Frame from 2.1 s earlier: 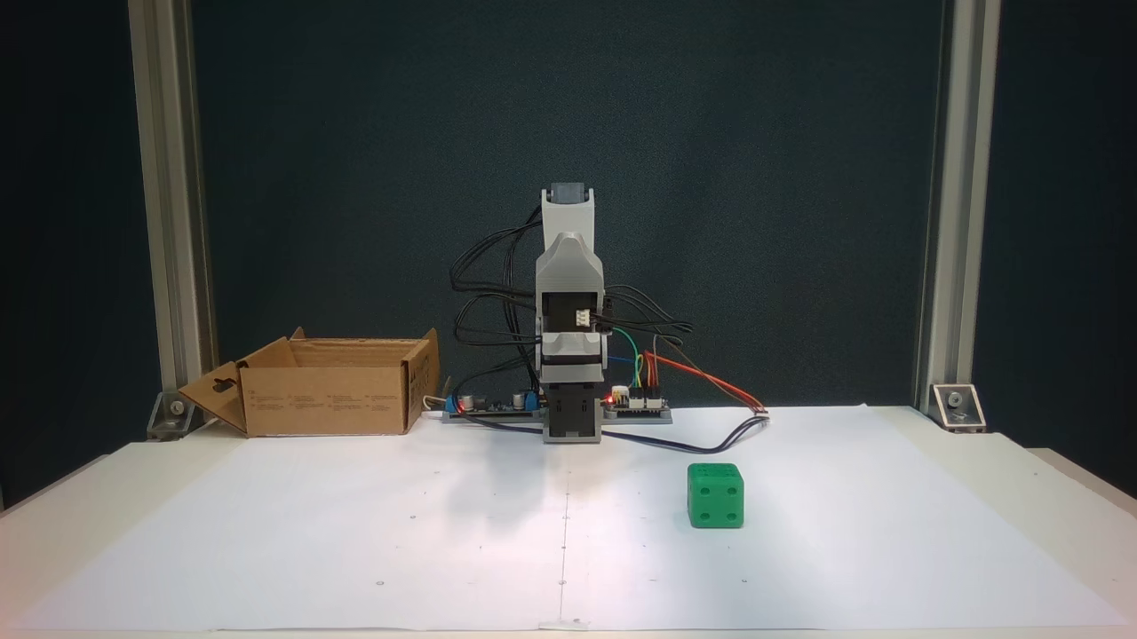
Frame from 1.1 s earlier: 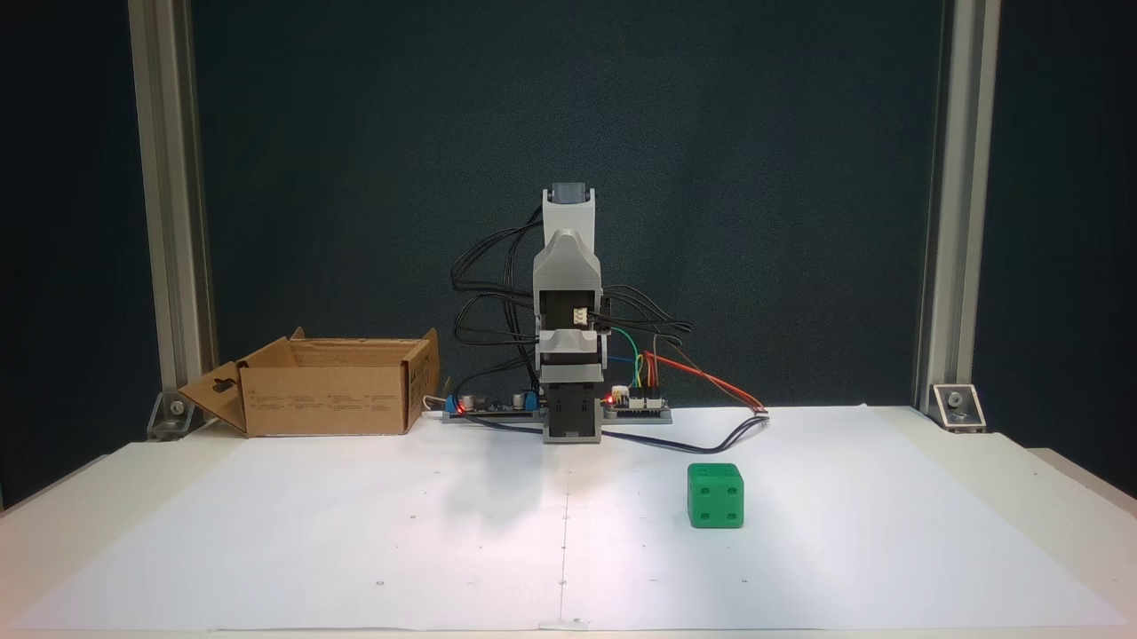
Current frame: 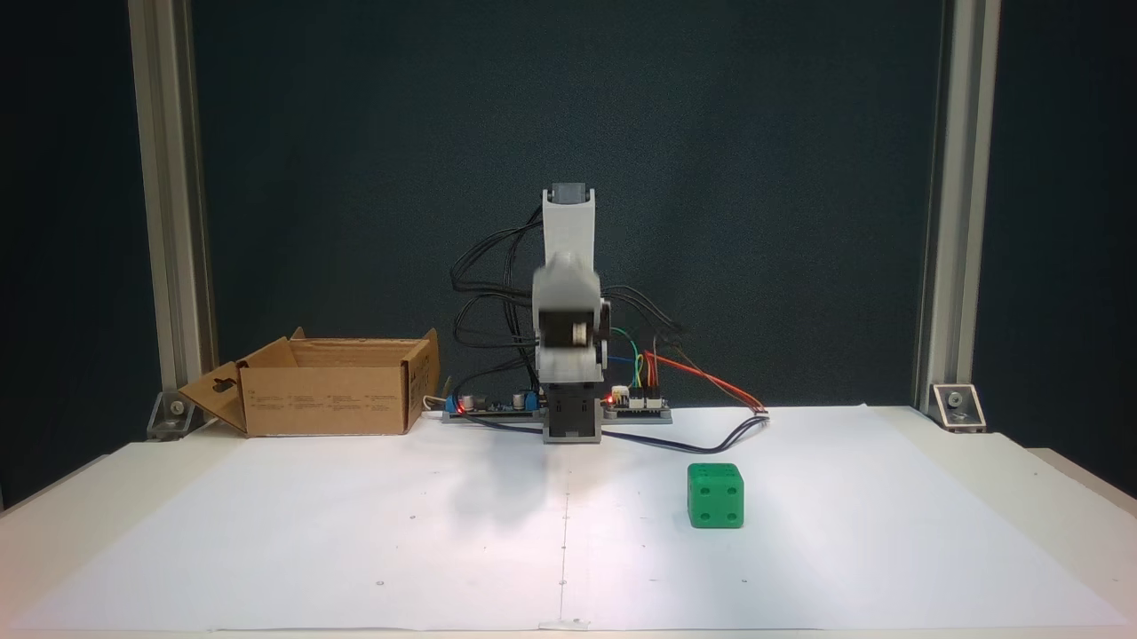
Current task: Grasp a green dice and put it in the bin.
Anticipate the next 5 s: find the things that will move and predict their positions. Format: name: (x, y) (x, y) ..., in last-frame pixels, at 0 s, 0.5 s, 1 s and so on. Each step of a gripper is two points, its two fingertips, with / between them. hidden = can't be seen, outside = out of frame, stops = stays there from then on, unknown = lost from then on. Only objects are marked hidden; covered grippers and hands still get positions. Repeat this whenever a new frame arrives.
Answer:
grey robot gripper: (565, 261)/(567, 369) (592, 287)/(590, 353) (620, 313)/(614, 337) (650, 338)/(641, 329) (695, 364)/(681, 354) (729, 395)/(713, 384) (721, 405)/(708, 395) (712, 445)/(699, 430) (708, 488)/(697, 468) (710, 504)/(699, 481) (714, 514)/(703, 489)

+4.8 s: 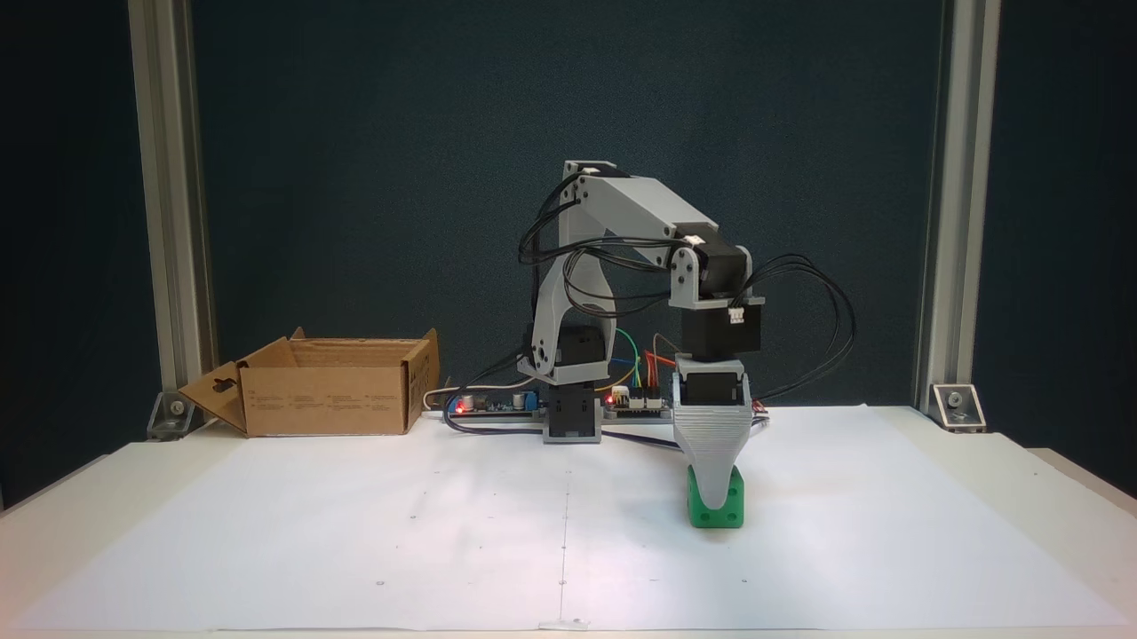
green dice: (716, 495) (716, 495) (710, 495) (682, 350) (554, 308) (403, 301) hidden hidden hidden hidden hidden
grey robot gripper: (714, 508)/(702, 485) (714, 522)/(705, 496) (706, 525)/(698, 502) (677, 366)/(668, 360) (540, 317)/(553, 322) (378, 305)/(418, 318) (296, 267)/(349, 296) (268, 212)/(324, 262) (282, 155)/(340, 229) (511, 222)/(528, 304) (586, 253)/(591, 344)

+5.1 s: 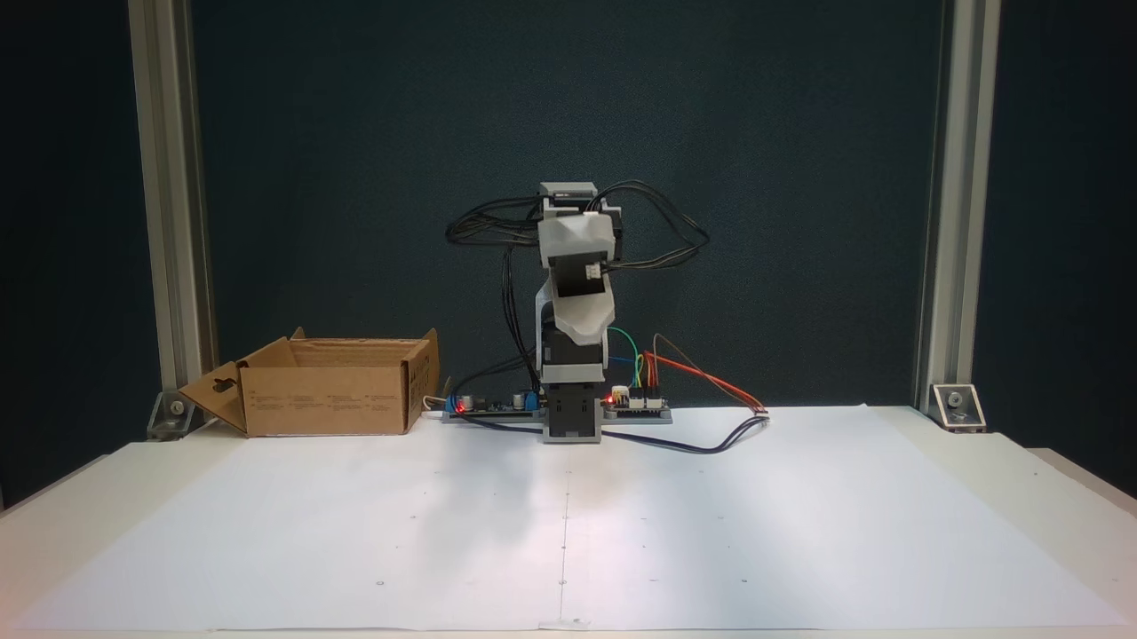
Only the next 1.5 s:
grey robot gripper: (577, 243)/(586, 339) (544, 259)/(556, 360) (542, 240)/(554, 348) (542, 221)/(553, 325)

